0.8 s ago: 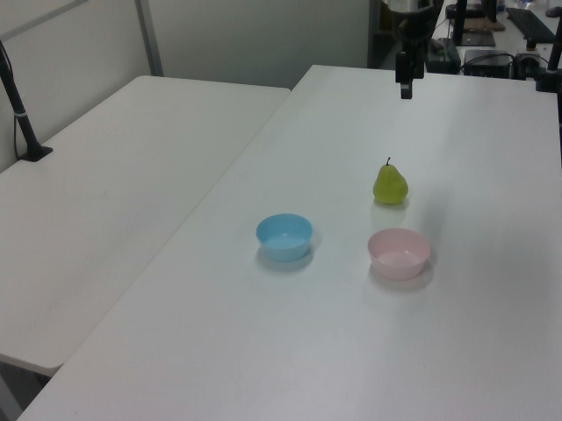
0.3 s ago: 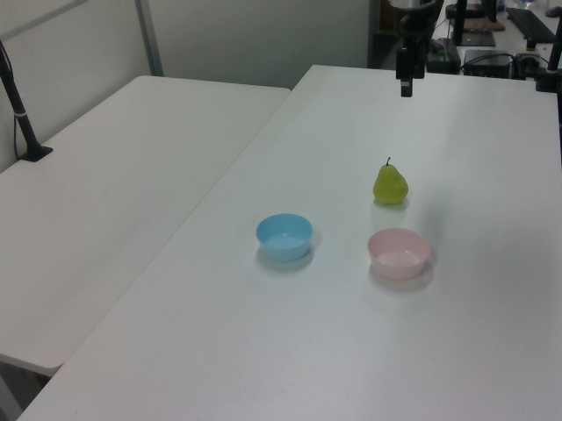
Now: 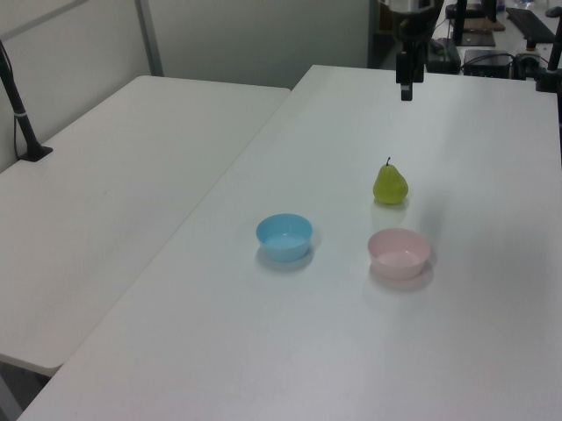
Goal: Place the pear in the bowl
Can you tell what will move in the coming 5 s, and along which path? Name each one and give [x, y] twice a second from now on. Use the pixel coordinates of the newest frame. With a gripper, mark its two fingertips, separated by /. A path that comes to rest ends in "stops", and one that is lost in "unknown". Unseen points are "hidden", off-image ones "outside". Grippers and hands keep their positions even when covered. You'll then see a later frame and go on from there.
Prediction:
green pear: [391, 186] [391, 186] [393, 186] [396, 186] [395, 169] [393, 132] [387, 170] [394, 219] [397, 241] [398, 251] [399, 251]
gripper: [418, 84]/[407, 101] [410, 117]/[405, 135] [402, 155]/[400, 174] [392, 180]/[391, 200] [392, 168]/[391, 185] [391, 125]/[388, 140] [382, 165]/[381, 183] [387, 213]/[388, 234] [392, 238]/[394, 261] [389, 219]/[391, 247] [399, 137]/[394, 160]

